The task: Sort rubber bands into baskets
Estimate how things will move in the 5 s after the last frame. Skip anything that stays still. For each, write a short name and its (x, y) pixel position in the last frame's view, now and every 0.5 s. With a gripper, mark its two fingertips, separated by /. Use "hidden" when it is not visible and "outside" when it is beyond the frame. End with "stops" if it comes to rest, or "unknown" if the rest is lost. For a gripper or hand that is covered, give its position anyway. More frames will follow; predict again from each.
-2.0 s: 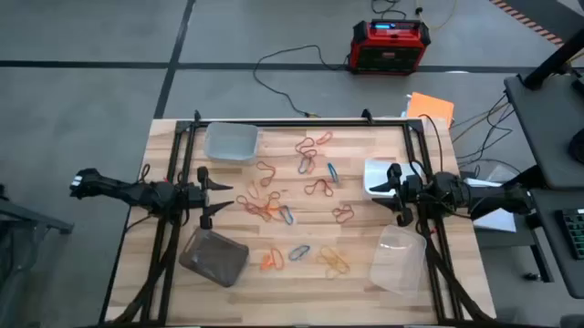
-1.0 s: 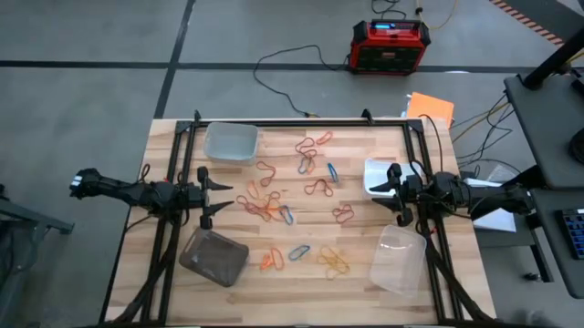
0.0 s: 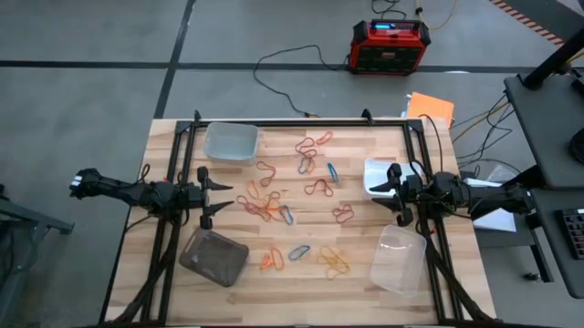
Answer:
robot's left gripper: (233, 189)/(234, 201) (233, 189)/(234, 201) (233, 189)/(234, 201) (229, 181)/(229, 193) (238, 183)/(238, 196) (245, 184)/(247, 196) (246, 180)/(249, 192) (250, 183)/(252, 196) (257, 191)/(258, 203) (261, 186)/(262, 199) (260, 180)/(262, 192)
robot's right gripper: (369, 201)/(367, 194) (369, 200)/(368, 192) (370, 199)/(369, 191) (370, 185)/(370, 178) (352, 177)/(353, 170) (334, 196)/(337, 190) (314, 200)/(316, 193) (307, 195)/(307, 187) (317, 196)/(318, 188) (312, 191)/(313, 183) (310, 194)/(311, 182)

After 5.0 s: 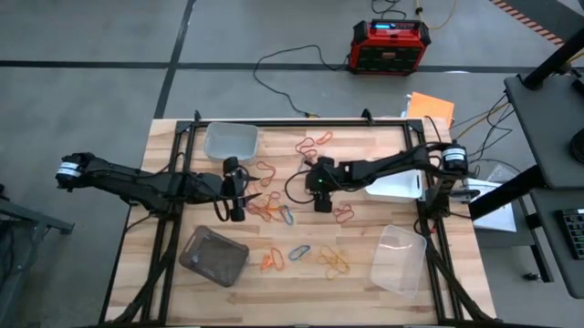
robot's left gripper: (260, 180)/(262, 192) (260, 179)/(262, 191) (260, 179)/(262, 191) (259, 180)/(261, 192) (260, 183)/(261, 195) (258, 190)/(259, 200) (252, 205)/(252, 212) (250, 206)/(251, 213) (252, 204)/(252, 211) (256, 198)/(255, 205) (257, 196)/(257, 203)
robot's right gripper: (310, 194)/(311, 182) (309, 196)/(310, 184) (310, 194)/(310, 188) (309, 190)/(309, 190) (307, 188)/(307, 188) (300, 183)/(300, 183) (296, 177)/(296, 177) (297, 174)/(297, 174) (297, 178)/(297, 178) (307, 187)/(308, 187) (318, 180)/(318, 179)

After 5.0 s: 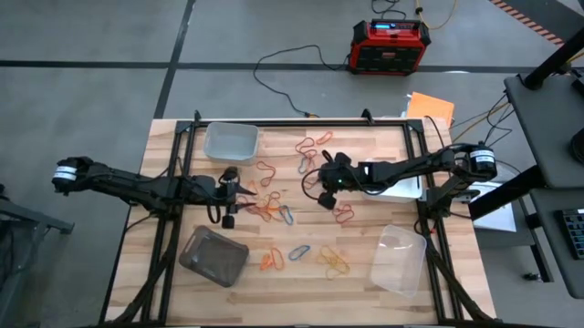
robot's right gripper: (318, 180)/(318, 179) (310, 184)/(313, 177) (307, 191)/(310, 181) (310, 189)/(310, 188) (309, 182)/(309, 182) (315, 173)/(315, 173) (309, 183)/(309, 180) (302, 189)/(305, 179) (305, 191)/(305, 190) (302, 182)/(302, 182) (312, 167)/(312, 167)

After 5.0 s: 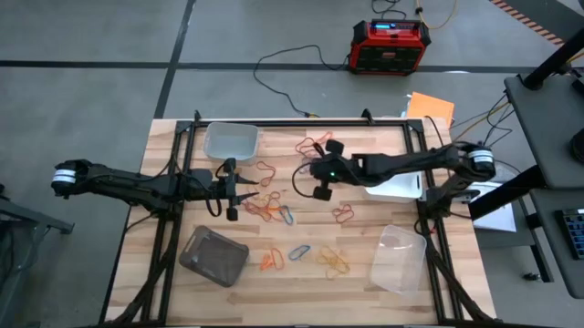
robot's right gripper: (312, 167)/(312, 167) (338, 152)/(338, 152) (360, 149)/(360, 149) (370, 162)/(370, 162) (382, 174)/(382, 174) (389, 167)/(389, 167) (388, 173)/(388, 173) (384, 175)/(388, 173) (353, 174)/(359, 168) (330, 183)/(333, 176) (355, 197)/(355, 197)

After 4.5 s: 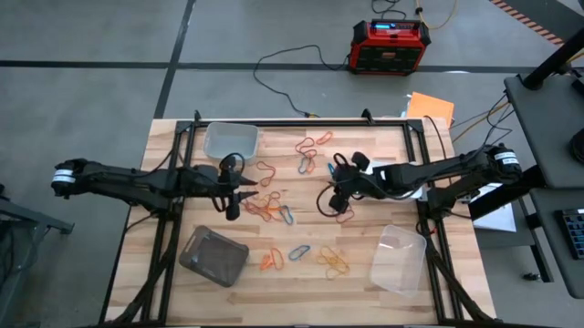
orange rubber band: (275, 212) (275, 212) (275, 212) (275, 212) (275, 212) (275, 212) (276, 212) (277, 211) (279, 210) (278, 207) (262, 214)
robot's left gripper: (257, 185)/(258, 191) (255, 186)/(255, 193) (262, 199)/(262, 204) (265, 205)/(265, 209) (273, 206)/(273, 212) (280, 206)/(280, 214) (280, 206)/(280, 211) (279, 209)/(279, 210) (280, 208)/(280, 208) (283, 205)/(283, 205) (264, 217)/(264, 217)
robot's right gripper: (330, 183)/(333, 176) (355, 197)/(355, 197) (337, 184)/(337, 184) stops

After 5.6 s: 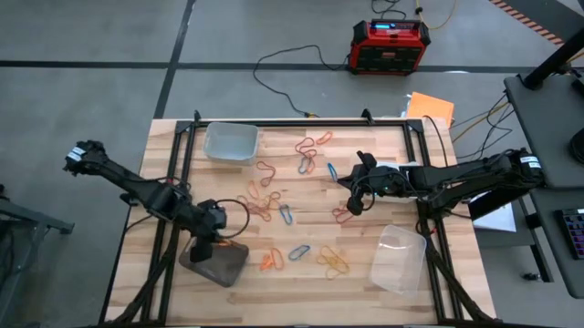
orange rubber band: (223, 241) (217, 253) (217, 249) stops
robot's left gripper: (221, 243)/(221, 243) (215, 251)/(215, 251) (212, 248)/(212, 249) (219, 240)/(219, 245) (257, 223)/(256, 226) (265, 172)/(264, 174) (263, 163)/(263, 165) (263, 144)/(263, 147) (262, 125)/(262, 127) (264, 132)/(264, 134) (261, 139)/(261, 142)
robot's right gripper: (337, 181)/(337, 181) (337, 181)/(337, 181) (337, 181)/(337, 181) (337, 181)/(337, 181) (336, 177)/(336, 177) (332, 154)/(332, 154) (329, 154)/(329, 154) (323, 145)/(323, 145) (326, 124)/(326, 124) (331, 134)/(331, 134) (327, 148)/(327, 148)

